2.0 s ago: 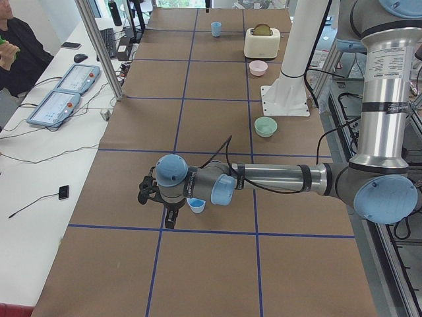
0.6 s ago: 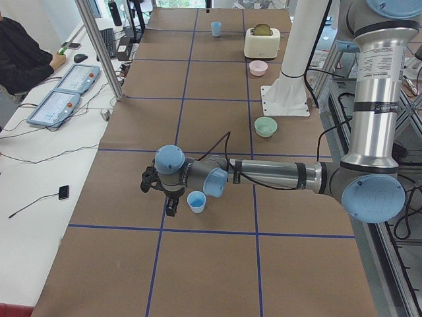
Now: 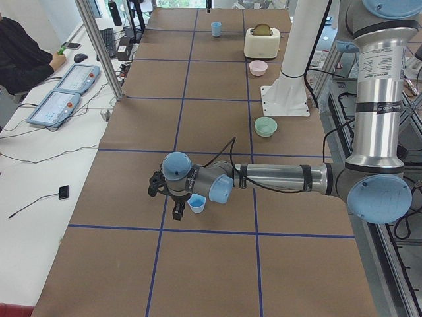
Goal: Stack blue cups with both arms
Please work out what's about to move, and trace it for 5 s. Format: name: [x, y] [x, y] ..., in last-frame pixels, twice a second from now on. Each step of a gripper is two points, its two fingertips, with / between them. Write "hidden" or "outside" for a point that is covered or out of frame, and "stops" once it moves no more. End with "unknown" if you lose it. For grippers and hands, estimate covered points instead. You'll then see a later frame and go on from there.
light blue cup: [196, 202] [196, 202] [196, 202] [196, 202] [196, 202] [196, 202] [197, 201] [193, 180] [190, 155] [191, 129] [192, 102]
robot's left gripper: [180, 215]/[186, 194] [184, 219]/[189, 198] [186, 218]/[191, 198] [188, 217]/[193, 198] [192, 217]/[196, 200] [194, 215]/[199, 200] [197, 208]/[197, 207] [194, 193]/[194, 193] [186, 159]/[186, 159] [184, 125]/[184, 124] [195, 105]/[195, 105]
robot's right gripper: [209, 13]/[208, 8] [212, 15]/[210, 11] [213, 18]/[210, 13] [213, 18]/[210, 14] [213, 19]/[210, 14] [213, 19]/[210, 15] [214, 20]/[211, 16] [214, 21]/[211, 17] [215, 22]/[211, 17] stops

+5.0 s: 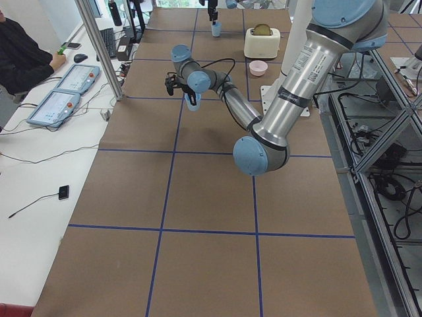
light blue cup: [193, 101] [197, 97] [201, 93] [205, 90] [206, 90] [206, 92] stops
light blue cup: [216, 29] [216, 29] [216, 29] [215, 29] [214, 29] [211, 28] [208, 26] [204, 23] [201, 31] [198, 43] [200, 57]
robot's left gripper: [195, 105]/[195, 104] [201, 96]/[201, 95] [205, 94]/[204, 94] [207, 94]/[207, 94] [208, 93]/[208, 92] [208, 95]/[208, 95] [208, 96]/[208, 96] [208, 96]/[208, 93] [205, 96]/[203, 85] [198, 104]/[197, 91] [185, 116]/[186, 103]
robot's right gripper: [214, 24]/[211, 21] [214, 25]/[212, 22] [215, 25]/[213, 23] [213, 24]/[213, 24] [212, 24]/[212, 24] [209, 23]/[209, 23] [205, 21]/[205, 21] [202, 16]/[202, 16] [197, 17]/[197, 17] [195, 31]/[195, 31] [199, 55]/[199, 54]

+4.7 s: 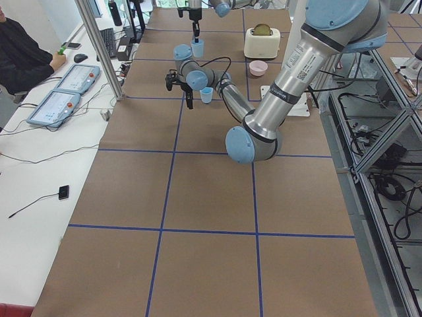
light blue cup: [197, 48] [202, 64] [205, 76] [206, 79] [206, 82] [206, 85] [206, 88] stops
robot's left gripper: [191, 109]/[191, 96] [181, 124]/[184, 111] [178, 136]/[183, 123] [178, 138]/[182, 125] [178, 138]/[182, 125] [178, 138]/[182, 125] [170, 144]/[176, 130] [160, 160]/[169, 146] [154, 177]/[165, 161] [156, 189]/[167, 172] [161, 201]/[172, 182]
robot's right gripper: [196, 42]/[196, 42] [201, 63]/[201, 62] [205, 72]/[205, 72] [205, 75]/[205, 75] [205, 76]/[205, 75] [206, 77]/[205, 73] [202, 72]/[201, 65] [188, 59]/[189, 51] [179, 37]/[180, 30] [184, 22]/[184, 15] [194, 8]/[193, 1]

